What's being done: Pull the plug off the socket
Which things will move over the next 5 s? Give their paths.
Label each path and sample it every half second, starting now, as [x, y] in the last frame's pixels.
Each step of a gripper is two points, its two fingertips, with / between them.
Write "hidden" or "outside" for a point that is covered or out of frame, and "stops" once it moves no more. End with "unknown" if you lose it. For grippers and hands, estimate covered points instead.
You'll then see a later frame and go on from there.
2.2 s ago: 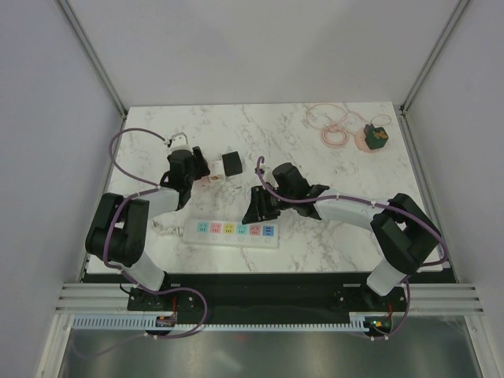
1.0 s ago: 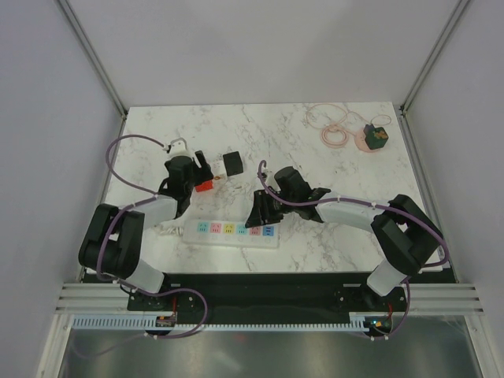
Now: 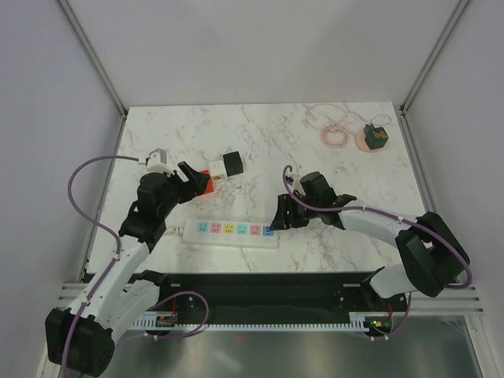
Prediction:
white power strip: [231, 233] [224, 235] [202, 236] [184, 235] stops
round pink socket: [369, 140] [369, 140] [369, 140] [369, 140] [369, 140] [369, 140] [369, 140] [369, 140] [364, 143] [353, 160] [342, 177]
dark green cube plug: [376, 137] [376, 137] [376, 137] [376, 137] hidden hidden hidden [376, 137] [372, 139] [361, 155] hidden
robot's left gripper: [190, 182]/[208, 175] [209, 198]/[224, 192] [216, 197]/[232, 195] [204, 190]/[224, 191] [210, 194]/[229, 196] [222, 200]/[240, 206] [222, 200]/[239, 206] [222, 200]/[239, 206] [223, 201]/[241, 207] [227, 203]/[245, 209] [243, 212]/[260, 217]
robot's right gripper: [270, 228]/[281, 226] [269, 234]/[278, 233] [232, 235]/[241, 234] [243, 209]/[254, 209] [331, 144]/[345, 151] [346, 135]/[356, 141] [344, 141]/[354, 147] [340, 140]/[349, 145] [342, 148]/[344, 149] [334, 188]/[336, 188] [310, 218]/[316, 220]

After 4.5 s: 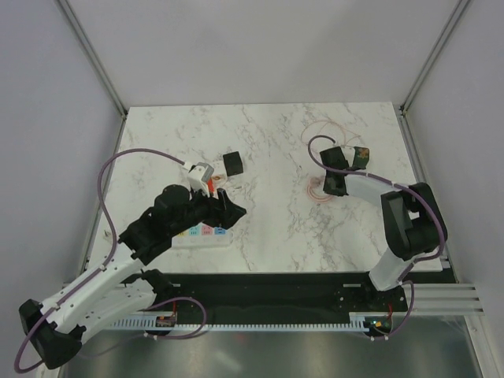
round pink socket: [352, 162] [342, 179] [332, 193] [332, 193] [332, 193] [332, 193] [332, 193] [327, 198] [315, 222] stops
dark green cube plug: [360, 158] hidden hidden [343, 190] [343, 190] [343, 190] [343, 190] [338, 194] [325, 215] [326, 219] [326, 220]
small grey charger plug: hidden hidden [327, 185] [327, 185] [327, 185] [327, 185] [327, 185] [321, 190] [307, 214] [307, 217] [308, 218]
robot's left gripper: [228, 204]/[245, 209] [245, 213]/[261, 218] [261, 215]/[277, 222] [264, 218]/[280, 226] [283, 217]/[297, 223] [287, 221]/[300, 226] [287, 221]/[300, 227] [284, 217]/[297, 223] [288, 221]/[300, 225] [288, 218]/[300, 221] [293, 212]/[303, 222]
robot's right gripper: [333, 190]/[335, 191] [309, 220]/[317, 221] [330, 190]/[349, 195] [342, 183]/[365, 191] [337, 182]/[360, 189] [335, 182]/[356, 188] [336, 183]/[353, 188] [330, 187]/[347, 191] [316, 211]/[334, 213] [317, 215]/[336, 216] [314, 203]/[337, 203]

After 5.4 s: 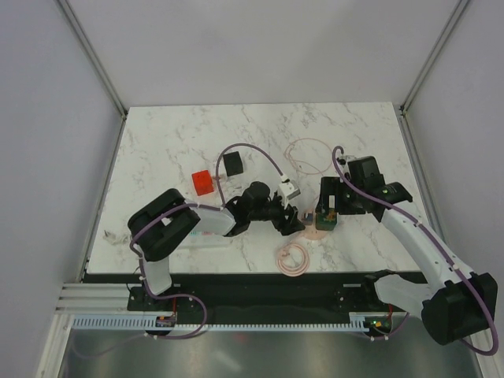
robot's left gripper: [297, 213]/[305, 227] [304, 215]/[309, 230] [308, 216]/[310, 227] [311, 217]/[314, 233] [314, 219]/[315, 226] stops
robot's right gripper: [317, 210]/[340, 210] [314, 215]/[337, 217] [320, 231]/[339, 235] [323, 233]/[332, 237] [323, 234]/[327, 235] [324, 233]/[326, 234] [324, 235]/[325, 235] [326, 231]/[328, 232] [325, 231]/[327, 232] stops

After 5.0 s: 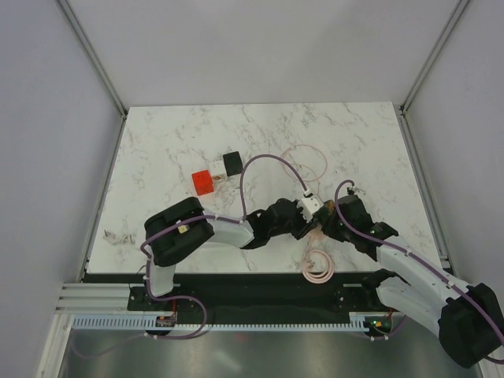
small grey charger plug: hidden hidden hidden hidden hidden [310, 198] [297, 146] [285, 125] hidden [277, 163] [279, 162]
robot's left gripper: [313, 219]/[317, 226] [311, 221]/[315, 228] [311, 218]/[316, 224] [310, 219]/[315, 223] [314, 222]/[319, 229] [312, 204]/[317, 211] [295, 139]/[302, 143] [281, 119]/[288, 124] [283, 139]/[289, 143] [272, 163]/[278, 164] [273, 160]/[286, 161]

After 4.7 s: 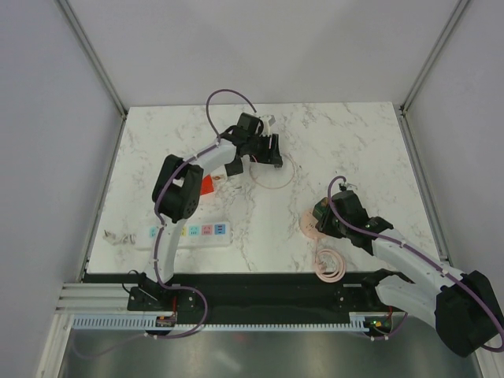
robot's left gripper: [270, 162]/[282, 164] [273, 151]/[287, 152] [283, 141]/[296, 144] [300, 214]/[311, 219] [291, 210]/[303, 215] [284, 211]/[296, 216] [275, 203]/[287, 208] [288, 210]/[297, 214] [312, 217]/[316, 217] stops
robot's right gripper: [316, 226]/[323, 228] [316, 226]/[322, 228] [315, 226]/[323, 228] [319, 232]/[331, 236] [311, 247]/[322, 249] [303, 238]/[308, 240] [285, 212]/[299, 217] [307, 189]/[333, 194] [318, 203]/[343, 206] [314, 206]/[337, 207] [314, 206]/[335, 207]

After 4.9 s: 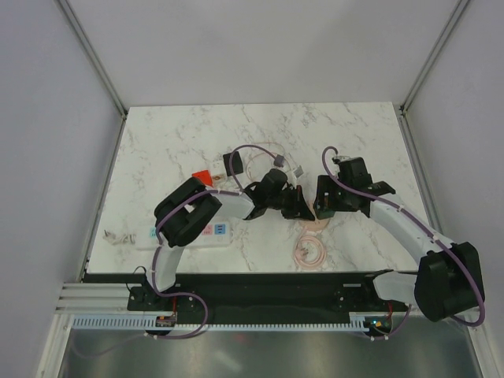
dark green cube plug: [325, 208] [325, 208] [325, 208] [327, 209] [327, 209] [327, 210] [328, 210] [329, 211] [330, 206] [331, 196] [322, 178]
robot's left gripper: [314, 219]/[314, 219] [315, 218]/[315, 218] [314, 218]/[314, 218] [314, 218]/[314, 218] [314, 217]/[314, 217] [314, 215]/[314, 215] [314, 214]/[314, 214] [315, 215]/[315, 215] [316, 215]/[316, 215] [312, 214]/[312, 214] [296, 200]/[296, 200]
robot's right gripper: [314, 206]/[335, 207] [315, 206]/[334, 206] [316, 206]/[334, 206] [317, 207]/[335, 208] [318, 207]/[336, 208] [317, 207]/[335, 208] [318, 208]/[335, 210] [318, 209]/[336, 210] [321, 206]/[339, 207] [322, 194]/[341, 196] [317, 176]/[334, 179]

